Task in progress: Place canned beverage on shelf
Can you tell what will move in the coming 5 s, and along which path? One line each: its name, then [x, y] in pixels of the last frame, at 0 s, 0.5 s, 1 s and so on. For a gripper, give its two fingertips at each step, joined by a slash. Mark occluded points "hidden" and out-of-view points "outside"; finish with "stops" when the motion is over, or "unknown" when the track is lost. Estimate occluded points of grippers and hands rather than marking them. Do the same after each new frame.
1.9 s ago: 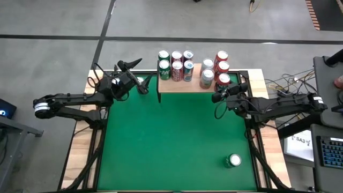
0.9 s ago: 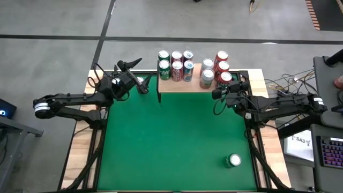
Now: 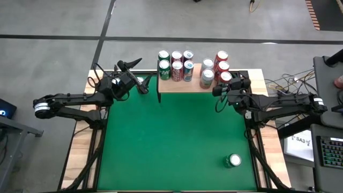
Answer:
robot's right gripper: [218, 77]/[230, 74] [219, 72]/[232, 69] [212, 74]/[222, 68] [204, 86]/[212, 79] [222, 94]/[222, 94] [229, 88]/[229, 88] [228, 86]/[228, 86] [228, 82]/[228, 82] [228, 80]/[228, 80] [228, 83]/[228, 83] [226, 85]/[226, 85]

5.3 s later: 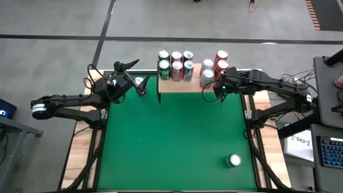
robot's left gripper: [139, 60]/[150, 73] [139, 60]/[150, 73] [141, 62]/[151, 75] [151, 74]/[155, 90] [147, 87]/[147, 104] [146, 97]/[144, 114] [145, 90]/[150, 104] [143, 83]/[149, 96] [140, 75]/[145, 86] stops
robot's right gripper: [226, 83]/[226, 83] [226, 83]/[226, 83] [220, 88]/[220, 88] [197, 107]/[197, 107] [193, 131]/[193, 131] [197, 146]/[197, 146] [201, 149]/[201, 149] [198, 142]/[198, 142] stops

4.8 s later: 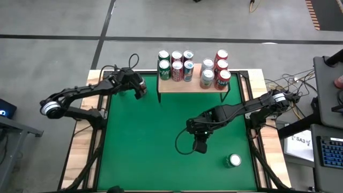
maroon Dr Pepper can: [141, 86] [141, 86] [140, 86] [141, 91] [146, 103] [151, 114] [157, 117] [160, 118] [163, 117] [164, 113] [164, 108]
robot's left gripper: [141, 77]/[146, 88] [140, 78]/[144, 87] [139, 78]/[144, 87] [137, 82]/[143, 90] [144, 94]/[147, 104] [149, 105]/[151, 117] [156, 108]/[157, 121] [158, 108]/[159, 120] [163, 108]/[164, 121] [161, 104]/[162, 119] [151, 96]/[152, 113]
robot's right gripper: [196, 141]/[196, 141] [195, 141]/[195, 141] [194, 140]/[194, 140] [187, 139]/[187, 139] [176, 127]/[176, 127] [169, 119]/[169, 119] [165, 128]/[167, 118] [161, 127]/[165, 113] [160, 125]/[163, 112] [160, 122]/[164, 111] [160, 113]/[165, 103]

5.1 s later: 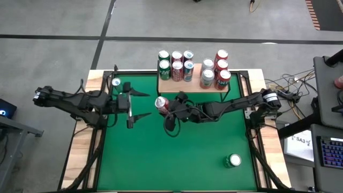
maroon Dr Pepper can: [165, 107] [171, 94] [176, 87] [178, 85] [178, 84] stops
robot's left gripper: [150, 96]/[151, 113] [142, 90]/[147, 105] [132, 85]/[138, 99] [129, 84]/[135, 98] stops
robot's right gripper: [160, 111]/[165, 102] [162, 97]/[170, 90] [171, 87]/[181, 83] [172, 85]/[182, 82] [172, 84]/[182, 82] [173, 82]/[183, 80] [173, 81]/[183, 79] stops

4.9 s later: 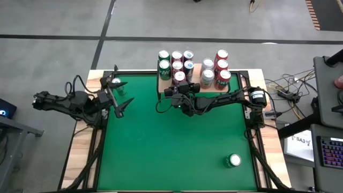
robot's right gripper: [173, 79]/[185, 77] [173, 79]/[185, 77] [173, 79]/[185, 77] [174, 78]/[185, 76] [173, 77]/[185, 76] [173, 77]/[185, 75] [173, 77]/[184, 75] [173, 76]/[184, 74] [172, 75]/[184, 73] [172, 74]/[184, 72] [172, 72]/[184, 70]

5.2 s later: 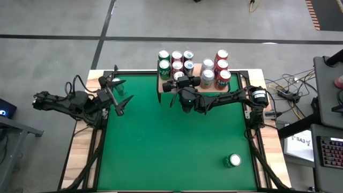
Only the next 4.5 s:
robot's left gripper: [126, 81]/[134, 95] [126, 81]/[134, 95] [127, 81]/[134, 95] [134, 85]/[140, 99] [139, 87]/[145, 101] [149, 90]/[154, 101] [167, 91]/[167, 93] [170, 83]/[170, 83] [173, 81]/[173, 81] [171, 79]/[171, 79]
robot's right gripper: [172, 71]/[184, 69] [168, 66]/[181, 63] [169, 69]/[183, 63] [173, 84]/[182, 78] [175, 88]/[176, 86] [195, 84]/[195, 84] [188, 82]/[188, 82] [187, 80]/[187, 80] [185, 80]/[185, 80] [187, 78]/[187, 78]

